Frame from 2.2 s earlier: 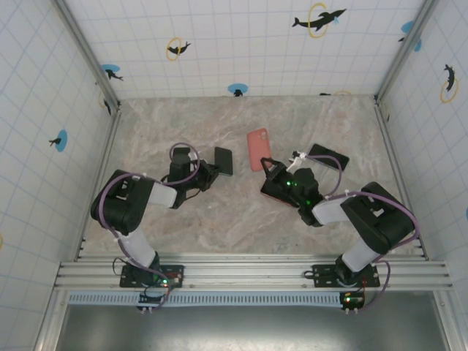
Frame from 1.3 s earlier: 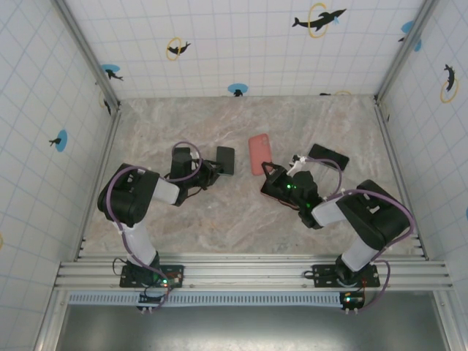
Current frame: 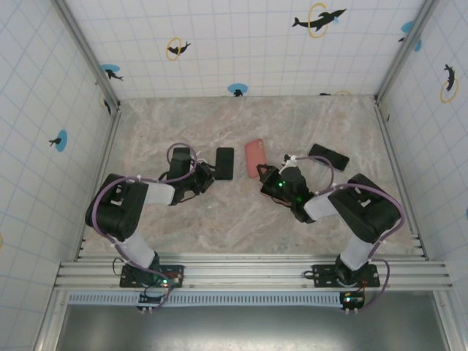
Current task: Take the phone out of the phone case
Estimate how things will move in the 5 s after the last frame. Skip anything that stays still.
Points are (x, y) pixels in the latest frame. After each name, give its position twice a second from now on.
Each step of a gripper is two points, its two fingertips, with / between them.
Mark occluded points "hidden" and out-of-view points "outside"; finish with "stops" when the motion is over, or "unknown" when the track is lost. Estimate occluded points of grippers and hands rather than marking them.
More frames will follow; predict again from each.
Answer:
pink phone case: (256, 158) (249, 160) (245, 161) (244, 164) stops
black phone: (282, 192) (282, 192) (282, 192) (282, 192) (282, 192) (282, 192) (282, 192) (282, 192) (282, 192) (281, 186) (282, 167)
pink phone case: (282, 193) (282, 193) (282, 193) (282, 193) (282, 193) (282, 193) (282, 193) (282, 193) (282, 193) (281, 187) (282, 167)
robot's left gripper: (213, 179)/(219, 169) (213, 169)/(219, 158) (213, 168)/(220, 156) (214, 168)/(221, 157) (215, 168)/(222, 156) (219, 166)/(227, 154) (233, 169)/(242, 156) (234, 167)/(243, 155) (234, 168)/(243, 155) (234, 168)/(243, 155) (247, 160)/(258, 151)
robot's right gripper: (259, 166)/(259, 167) (250, 167)/(251, 167) (245, 167)/(247, 169) (242, 170)/(250, 174) (243, 168)/(259, 172) (258, 166)/(280, 158) (280, 198)/(295, 180) (282, 206)/(294, 188) (284, 206)/(293, 189) (284, 201)/(294, 187) (280, 181)/(294, 172)

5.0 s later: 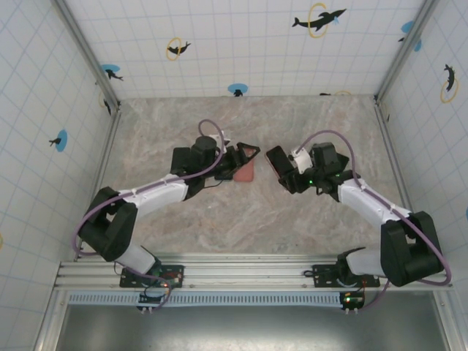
black phone: (282, 165) (276, 162) (273, 162) (270, 159) (267, 144) (266, 133) (271, 131) (273, 128) (274, 129) (267, 140) (252, 158)
pink phone case: (282, 166) (275, 163) (272, 162) (269, 160) (266, 145) (266, 134) (271, 131) (273, 128) (275, 129) (269, 139) (255, 156)
robot's left gripper: (248, 159)/(259, 150) (260, 152)/(267, 148) (265, 148)/(267, 147) (263, 146)/(264, 145) (246, 131)/(247, 130) (251, 126)/(252, 125) (255, 125)/(255, 124) (253, 123)/(253, 122) (241, 123)/(245, 114) (237, 122)/(252, 130) (245, 144)/(250, 163)
robot's right gripper: (279, 180)/(294, 171) (271, 175)/(285, 168) (268, 174)/(282, 167) (268, 169)/(285, 159) (286, 159)/(298, 157) (285, 156)/(287, 157) (275, 142)/(276, 143) (274, 140)/(274, 140) (280, 138)/(281, 138) (273, 150)/(275, 148) (260, 165)/(261, 162)

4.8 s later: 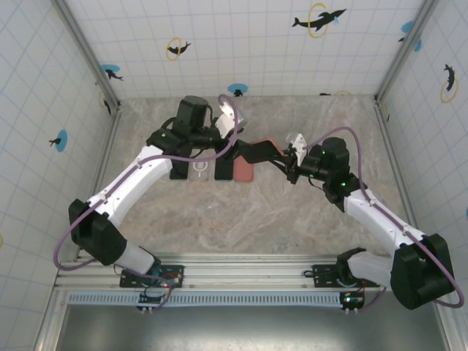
black phone: (260, 152) (244, 165) (242, 167) (248, 155) (254, 144) (262, 136) (271, 129) (269, 126) (275, 132) (265, 127) (258, 140)
pink phone case: (263, 151) (247, 163) (245, 163) (249, 153) (254, 144) (262, 136) (271, 129) (269, 126) (275, 132) (265, 127) (258, 139)
robot's left gripper: (244, 132)/(253, 148) (250, 150)/(251, 163) (251, 163)/(251, 166) (253, 161)/(253, 163) (252, 127)/(253, 127) (255, 118)/(256, 117) (260, 117)/(260, 116) (259, 115)/(259, 114) (265, 121)/(265, 120) (256, 110)/(257, 109) (257, 126)/(258, 128)
robot's right gripper: (268, 158)/(269, 155) (254, 170)/(254, 168) (251, 173)/(252, 170) (253, 176)/(257, 159) (273, 164)/(283, 158) (277, 158)/(278, 157) (279, 153)/(279, 153) (277, 152)/(278, 151) (277, 154)/(277, 154) (282, 156)/(288, 151) (268, 169)/(269, 162)

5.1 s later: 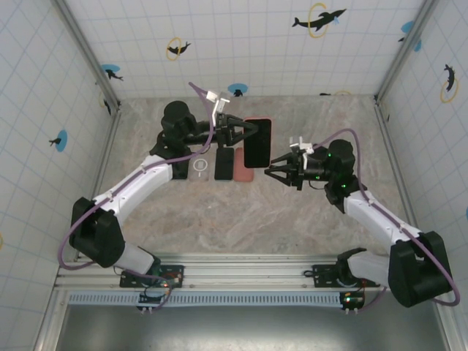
black phone: (257, 143) (256, 147) (253, 145) (253, 145) (255, 144) (257, 141) (256, 137) (251, 133) (252, 134) (259, 134) (268, 126)
pink phone case: (257, 143) (256, 146) (254, 144) (254, 145) (255, 144) (257, 141) (256, 137) (251, 133) (252, 135) (259, 135) (269, 128)
robot's left gripper: (257, 128)/(257, 129) (256, 131)/(256, 132) (255, 132)/(255, 133) (254, 130)/(254, 131) (256, 130)/(256, 131) (257, 124)/(257, 125) (251, 120)/(252, 119) (241, 118)/(242, 117) (240, 124)/(240, 120) (241, 130)/(242, 118) (257, 138)/(259, 128)
robot's right gripper: (265, 171)/(266, 165) (263, 172)/(263, 170) (261, 171)/(261, 169) (260, 168)/(260, 166) (262, 162)/(262, 160) (262, 162)/(264, 154) (264, 153)/(268, 148) (263, 144)/(263, 145) (265, 143)/(265, 144) (272, 142)/(272, 143) (280, 134)/(280, 135)

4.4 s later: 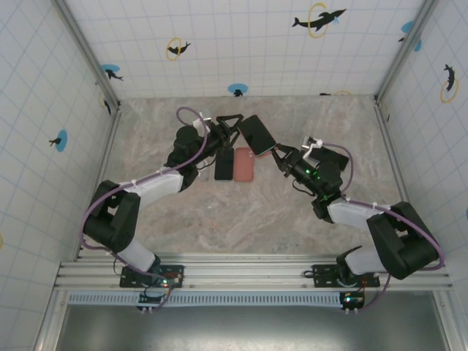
black phone: (257, 135) (266, 128) (276, 120) (275, 121) (271, 124) (272, 122) (273, 120) (280, 118) (288, 115) (276, 121) (273, 147)
pink phone case: (257, 137) (267, 129) (277, 121) (276, 123) (273, 127) (273, 124) (273, 122) (276, 117) (279, 112) (305, 116) (303, 143)
robot's left gripper: (241, 129)/(242, 117) (252, 136)/(254, 125) (269, 142)/(269, 134) (273, 143)/(273, 136) (273, 143)/(273, 137) (270, 136)/(270, 132) (272, 135)/(272, 133) (277, 137)/(277, 136) (288, 132)/(287, 131) (279, 135)/(279, 134) (273, 158)/(273, 157)
robot's right gripper: (270, 143)/(270, 144) (280, 135)/(280, 136) (286, 131)/(286, 132) (284, 133)/(284, 133) (279, 137)/(279, 138) (278, 138)/(278, 138) (281, 135)/(281, 136) (288, 135)/(289, 136) (288, 125)/(289, 126) (312, 127)/(313, 128) (309, 156)/(310, 157)

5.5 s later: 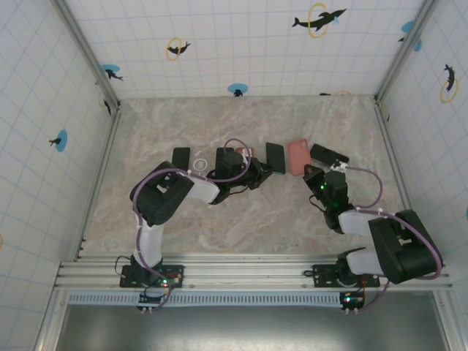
black phone: (276, 159) (276, 161) (275, 163) (272, 165) stops
pink phone case: (300, 157) (298, 163) (296, 167) (294, 167) (292, 168) stops
robot's left gripper: (275, 170)/(275, 168) (275, 171)/(276, 170) (274, 174)/(275, 171) (270, 180)/(274, 175) (268, 181)/(273, 175) (264, 182)/(270, 175) (263, 182)/(271, 175) (261, 179)/(270, 173) (259, 177)/(270, 171) (262, 158)/(277, 152) (262, 157)/(278, 151)
robot's right gripper: (306, 165)/(307, 166) (305, 170)/(306, 171) (303, 174)/(304, 175) (300, 174)/(301, 176) (298, 175)/(299, 176) (297, 176)/(301, 181) (296, 175)/(302, 180) (294, 170)/(302, 175) (299, 159)/(313, 165) (312, 153)/(333, 151) (321, 160)/(341, 150)

